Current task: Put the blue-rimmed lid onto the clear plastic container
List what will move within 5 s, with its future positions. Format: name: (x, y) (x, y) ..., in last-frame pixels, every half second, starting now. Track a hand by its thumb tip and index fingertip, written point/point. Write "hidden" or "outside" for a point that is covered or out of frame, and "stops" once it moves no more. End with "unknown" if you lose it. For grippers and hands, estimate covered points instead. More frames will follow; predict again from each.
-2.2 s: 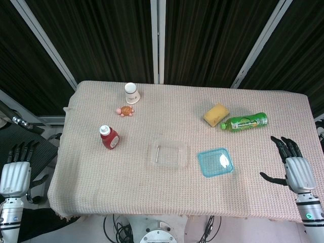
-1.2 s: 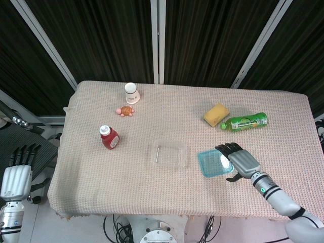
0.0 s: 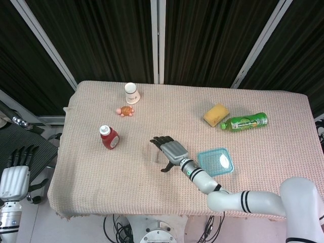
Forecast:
clear plastic container: (169, 153) (174, 153) (184, 152) (186, 149) (185, 149) (185, 149) (185, 149) (185, 149) (184, 149) (176, 150) (177, 153)
left robot hand: (48, 179)/(38, 146) (48, 179)/(39, 146) (50, 179)/(40, 146) (50, 181)/(40, 148) (53, 179)/(44, 147) (53, 179)/(44, 147) (53, 179)/(43, 147) (52, 181)/(43, 148) (53, 180)/(44, 147) stops
right robot hand: (161, 171)/(150, 141) (169, 167)/(155, 138) (182, 166)/(163, 140) (192, 163)/(169, 140) (218, 171)/(204, 141) (222, 174)/(209, 144) (219, 175)/(206, 147) (218, 176)/(205, 147) (222, 180)/(208, 150) (215, 179)/(199, 148) (219, 174)/(205, 141)

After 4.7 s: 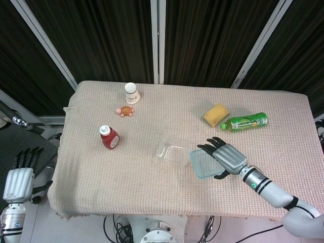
clear plastic container: (174, 151) (180, 155) (181, 155) (183, 151) (187, 146) (187, 145) stops
blue-rimmed lid: (209, 162) (220, 156) (191, 182) (180, 184) (188, 175) (193, 158) (189, 146) (186, 144) stops
right robot hand: (214, 177)/(197, 146) (222, 172)/(210, 138) (198, 196)/(178, 166) (188, 197)/(166, 170) (195, 189)/(174, 160) (200, 172)/(179, 143) (196, 158)/(176, 131) (192, 157)/(173, 131) stops

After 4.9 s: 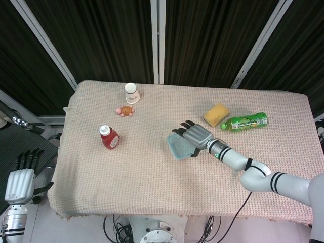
blue-rimmed lid: (185, 144) (185, 143) (185, 143) (185, 142) (184, 141) (184, 140) (184, 140) (184, 137) (184, 138) (185, 140) (184, 142)
right robot hand: (191, 156)/(172, 131) (192, 155)/(174, 131) (197, 153)/(179, 127) (195, 152)/(178, 125) (192, 150)/(175, 124) (194, 149)/(178, 122) (198, 148)/(182, 121) (196, 149)/(181, 122) (196, 150)/(182, 122) (193, 151)/(177, 124) (183, 153)/(165, 127)

